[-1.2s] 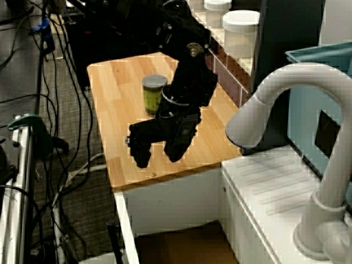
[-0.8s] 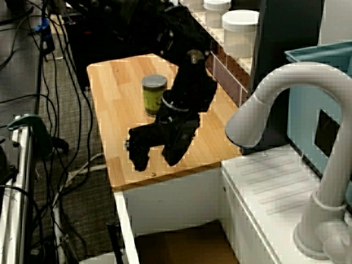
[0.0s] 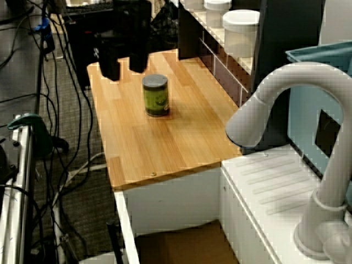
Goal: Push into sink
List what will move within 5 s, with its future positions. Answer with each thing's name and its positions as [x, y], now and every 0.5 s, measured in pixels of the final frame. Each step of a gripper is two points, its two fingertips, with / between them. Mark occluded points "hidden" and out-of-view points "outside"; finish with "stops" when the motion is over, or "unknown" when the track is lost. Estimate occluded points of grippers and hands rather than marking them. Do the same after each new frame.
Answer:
green can: [156, 96] [156, 96] [156, 96] [156, 96] [156, 96] [156, 97] [157, 100] [160, 107] [172, 129] [184, 151] [194, 219]
black robot gripper: [114, 79]/[138, 71] [105, 69]/[128, 62] [107, 68]/[127, 62] [125, 79]/[145, 73] [135, 86]/[155, 81] [139, 90]/[155, 86] [148, 94]/[158, 92] [156, 102]/[162, 102] [159, 126]/[166, 127] [163, 150]/[170, 152] [165, 164]/[173, 167]

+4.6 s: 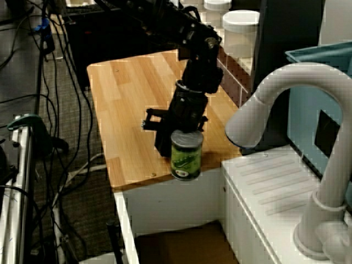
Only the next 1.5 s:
green can: [186, 155] [196, 235] [211, 254] [218, 256]
black robot gripper: [163, 155]/[171, 157] [165, 166]/[173, 169] [162, 164]/[170, 167] [153, 161]/[175, 167]

